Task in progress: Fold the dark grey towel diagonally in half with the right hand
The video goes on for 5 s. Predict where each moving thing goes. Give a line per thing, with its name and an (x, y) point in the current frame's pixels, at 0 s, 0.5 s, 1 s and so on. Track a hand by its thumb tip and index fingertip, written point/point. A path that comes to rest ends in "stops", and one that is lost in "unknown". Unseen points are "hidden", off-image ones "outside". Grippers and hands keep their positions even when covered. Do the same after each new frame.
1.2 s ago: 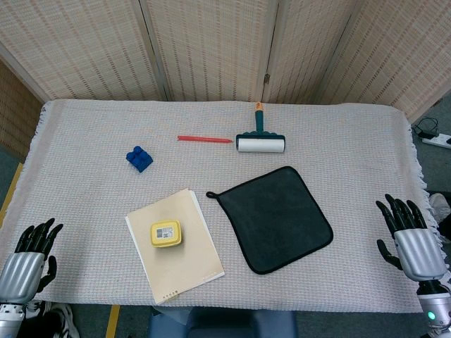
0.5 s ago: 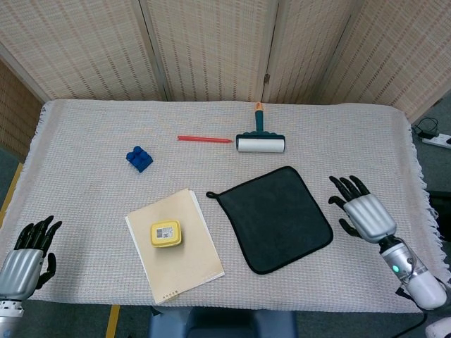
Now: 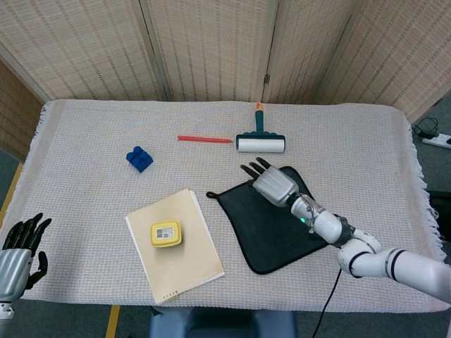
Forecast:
dark grey and yellow towel: (275, 219) (275, 219) (275, 219) (275, 219) (275, 219) (275, 219) (275, 219) (275, 219) (279, 221) (284, 224) (290, 226)
left hand: (42, 252)/(51, 219) (37, 250)/(45, 217) (34, 250)/(42, 216) (33, 250)/(40, 216) (32, 249)/(40, 216) (33, 249)/(41, 215) (34, 249)/(43, 215) (35, 249)/(45, 215) (39, 249)/(50, 216) (42, 248)/(53, 216) (44, 248)/(55, 216)
right hand: (254, 190)/(249, 183) (224, 193)/(219, 185) (210, 195)/(205, 186) (207, 195)/(203, 187) (209, 195)/(206, 189) (212, 195)/(209, 189) (214, 196)/(211, 190) (217, 195)/(213, 188) (245, 204)/(240, 199) (275, 215)/(270, 210) (304, 227)/(300, 221)

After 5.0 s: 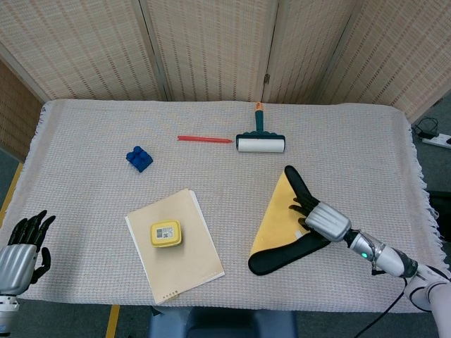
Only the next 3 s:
right hand: (304, 227)/(300, 221) (322, 228)/(317, 222) (323, 231)/(318, 224) (329, 235)/(321, 225) (334, 235)/(315, 214) (337, 237)/(320, 214) (364, 240)/(356, 203)

